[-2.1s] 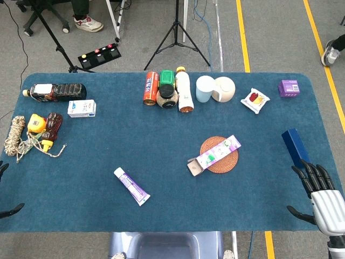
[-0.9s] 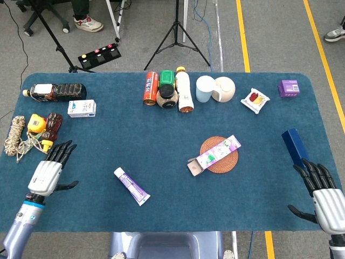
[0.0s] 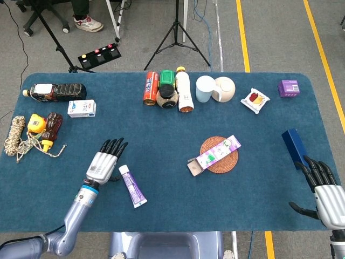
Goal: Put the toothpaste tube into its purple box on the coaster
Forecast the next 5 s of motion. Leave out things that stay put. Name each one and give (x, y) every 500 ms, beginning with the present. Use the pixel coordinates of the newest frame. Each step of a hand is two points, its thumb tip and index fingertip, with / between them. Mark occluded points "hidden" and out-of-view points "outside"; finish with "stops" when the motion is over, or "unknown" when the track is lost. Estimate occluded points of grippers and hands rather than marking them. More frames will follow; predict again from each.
purple toothpaste tube with white cap: (133, 187) (132, 186) (133, 185) (134, 185) (134, 185) (134, 185) (131, 181) (132, 176) stops
left robot hand: (121, 178)/(128, 142) (132, 170)/(140, 137) (140, 170)/(151, 136) (143, 175)/(154, 141) (137, 187)/(149, 153) (140, 194)/(153, 161) (132, 190)/(143, 155) (129, 183)/(140, 148) (127, 187)/(142, 156) (128, 183)/(142, 160) (129, 182)/(140, 164)
right robot hand: (289, 202)/(296, 162) (288, 202)/(295, 161) (288, 201)/(295, 161) (287, 202)/(293, 161) (285, 203)/(289, 163) stops

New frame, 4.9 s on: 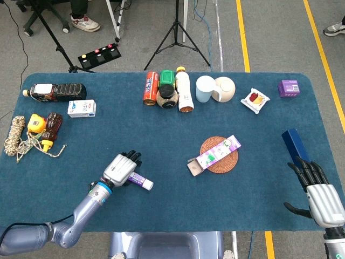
purple toothpaste tube with white cap: (132, 176) (132, 175) (125, 170) (96, 152) (71, 140) (63, 139) (62, 139) (59, 139) (64, 142) (86, 147) (101, 148)
long purple toothpaste box: (216, 154) (216, 154) (216, 154) (216, 154) (216, 154) (216, 154) (215, 152) (216, 153) (212, 155) (194, 159) (184, 160)
left robot hand: (129, 183)/(140, 163) (130, 180)/(138, 165) (123, 177)/(131, 160) (96, 159)/(99, 145) (72, 148)/(72, 135) (64, 147)/(64, 134) (64, 147)/(64, 134) (61, 147)/(61, 134) (66, 150)/(66, 137) (88, 154)/(88, 141) (103, 156)/(103, 144)
right robot hand: (284, 203)/(288, 163) (284, 203)/(287, 163) (282, 204)/(286, 163) (267, 196)/(260, 158) (244, 184)/(227, 152) (229, 174)/(209, 147) (223, 167)/(205, 144) (217, 161)/(208, 145) (211, 161)/(206, 146) (196, 166)/(190, 150) (187, 167)/(180, 152)

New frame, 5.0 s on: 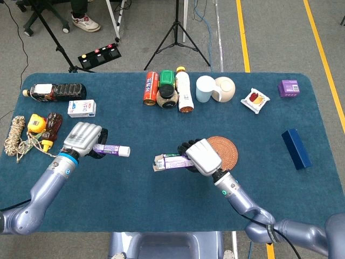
purple toothpaste tube with white cap: (101, 148) (116, 155) (127, 159) (131, 160) (137, 161) (144, 162) (153, 158) (158, 151) (163, 139) (188, 110) (207, 102)
long purple toothpaste box: (184, 160) (181, 160) (178, 160) (175, 161) (174, 161) (173, 161) (175, 160) (179, 156) (188, 147) (206, 124) (217, 119)
left robot hand: (103, 156)/(103, 144) (115, 162)/(117, 149) (124, 165)/(125, 153) (128, 166)/(128, 154) (135, 168)/(134, 156) (137, 168)/(139, 156) (144, 165)/(148, 145) (149, 160)/(154, 124) (129, 141)/(130, 100) (97, 128)/(91, 88) (89, 124)/(82, 82)
right robot hand: (187, 167)/(180, 152) (182, 168)/(172, 150) (178, 169)/(168, 151) (176, 169)/(165, 152) (175, 170)/(165, 152) (174, 170)/(164, 153) (175, 169)/(168, 151) (178, 165)/(175, 148) (185, 155)/(187, 138) (199, 131)/(208, 115) (211, 125)/(222, 109)

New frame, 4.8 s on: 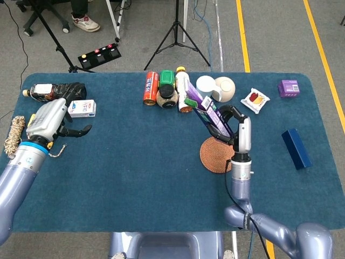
purple toothpaste tube with white cap: (203, 105) (212, 97) (232, 86) (236, 86) hidden hidden hidden hidden hidden hidden hidden
long purple toothpaste box: (215, 120) (221, 117) (231, 112) (234, 112) (227, 114) (216, 130) (210, 144) (213, 146) stops
left robot hand: (91, 126)/(84, 85) (87, 122)/(79, 79) (87, 120)/(78, 75) (84, 114)/(74, 67) (79, 108)/(65, 57) (80, 119)/(67, 73) (80, 128)/(68, 86) (78, 130)/(69, 90) (74, 131)/(66, 91) (64, 138)/(55, 95) (46, 155)/(35, 110)
right robot hand: (208, 126)/(219, 110) (216, 123)/(227, 108) (227, 116)/(241, 106) (230, 117)/(245, 106) (224, 121)/(237, 106) (213, 137)/(215, 122) (206, 151)/(199, 137) (210, 153)/(201, 139) (211, 155)/(199, 136) (223, 155)/(214, 129) (248, 156)/(243, 125)

